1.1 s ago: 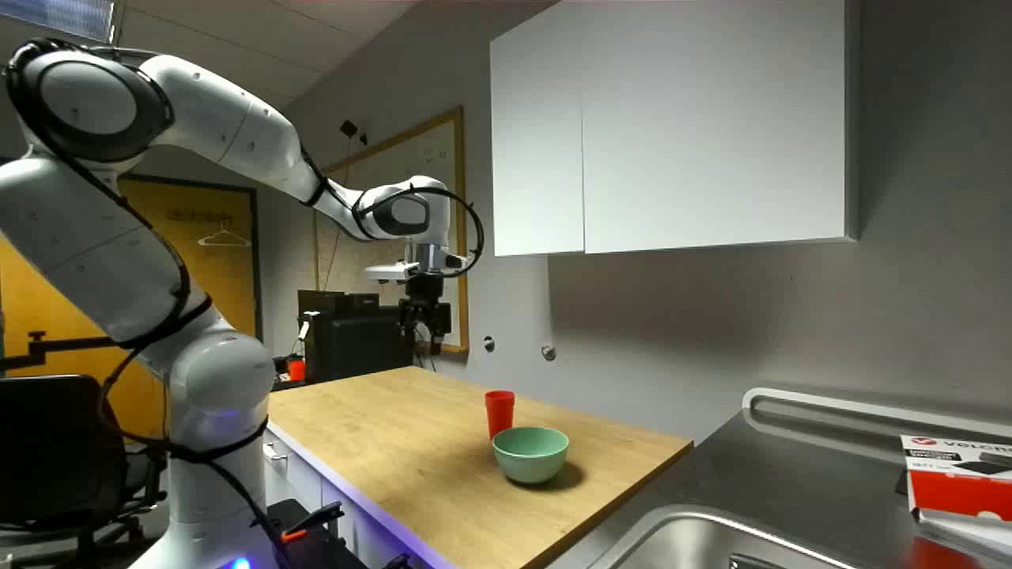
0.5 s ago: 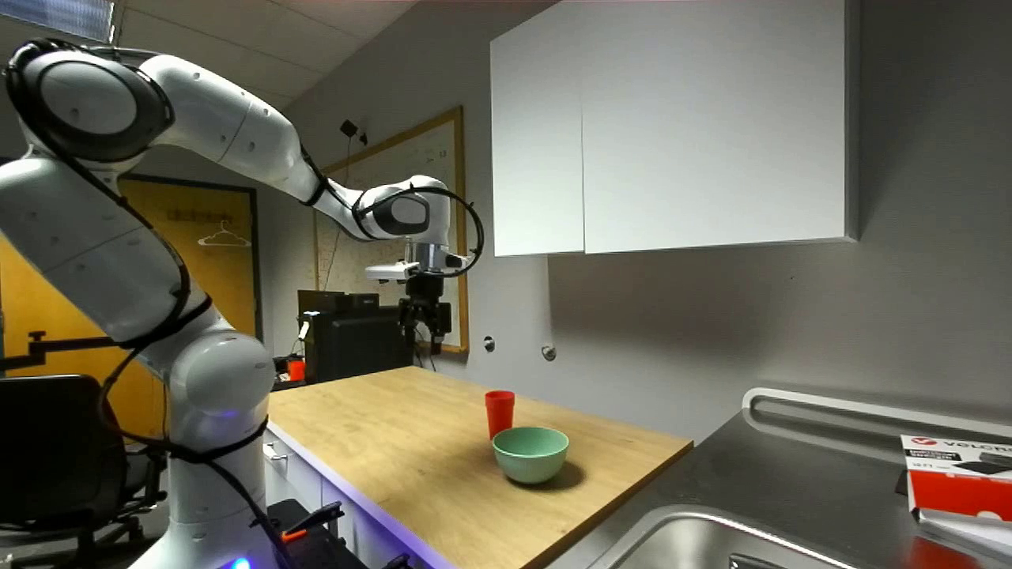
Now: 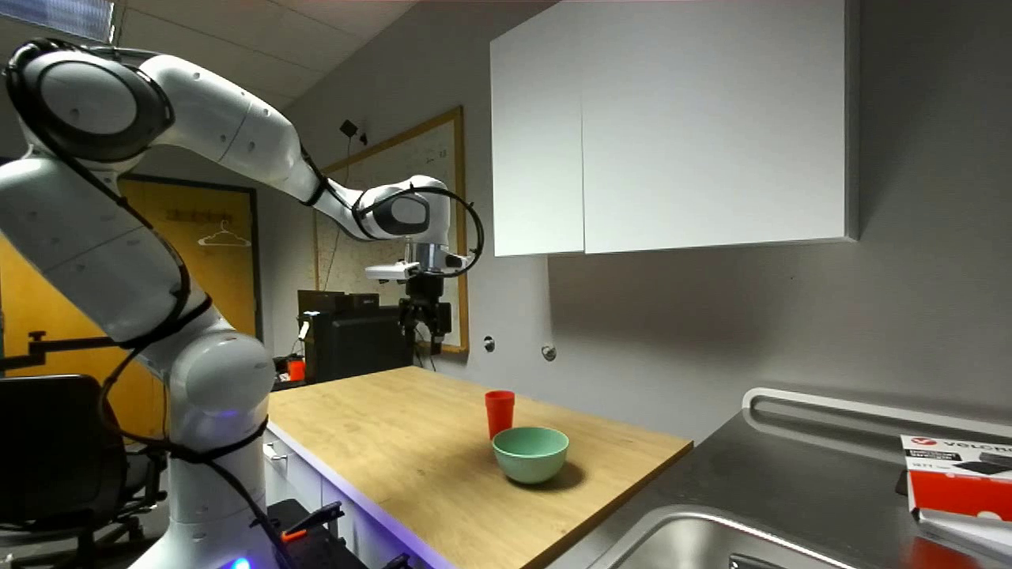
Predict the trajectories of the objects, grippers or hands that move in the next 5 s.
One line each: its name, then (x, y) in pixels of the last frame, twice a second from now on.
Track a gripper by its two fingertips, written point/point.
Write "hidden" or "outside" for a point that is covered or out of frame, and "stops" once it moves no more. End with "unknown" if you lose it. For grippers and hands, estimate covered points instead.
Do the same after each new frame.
red plastic cup: (500, 414) (500, 414) (500, 414) (500, 414) (500, 414) (500, 414) (500, 414) (502, 414) (510, 410) (519, 400) (528, 390)
gripper: (435, 353)/(410, 347) (436, 355)/(412, 349) (450, 358)/(427, 351) (464, 359)/(443, 352) (481, 364)/(461, 355) (499, 378)/(480, 369) (504, 400)/(487, 388) (503, 405)/(495, 399) (504, 398)/(503, 397) (516, 381)/(515, 380) (522, 372)/(521, 371)

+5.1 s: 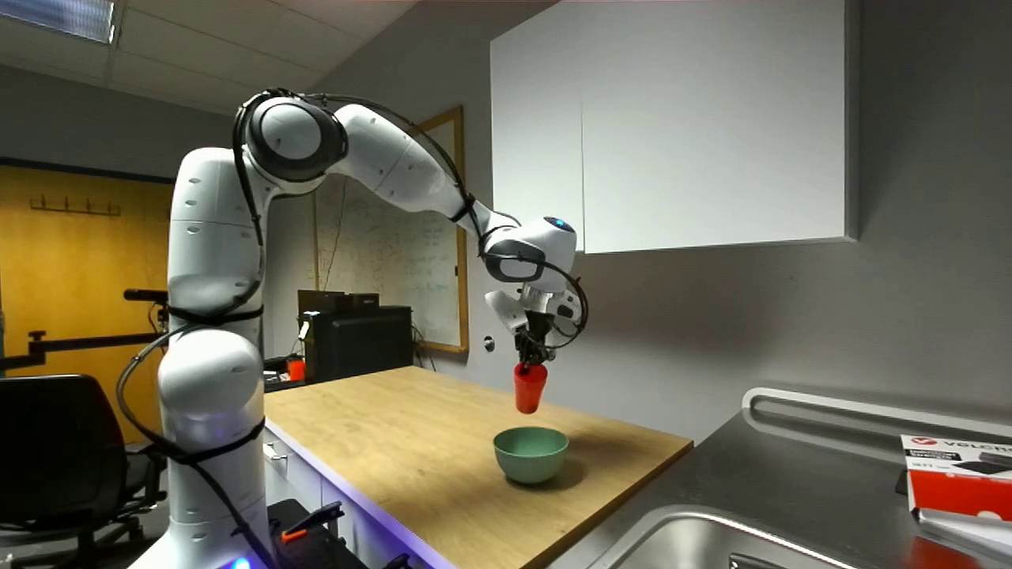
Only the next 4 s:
red plastic cup: (530, 389) (529, 393) (524, 386) (516, 378) (509, 373) hidden (501, 354) stops
gripper: (523, 374)/(522, 372) (524, 382)/(523, 380) (516, 375)/(515, 372) (504, 361)/(503, 358) (496, 355)/(496, 352) (498, 353)/(497, 350) (504, 351)/(504, 348) stops

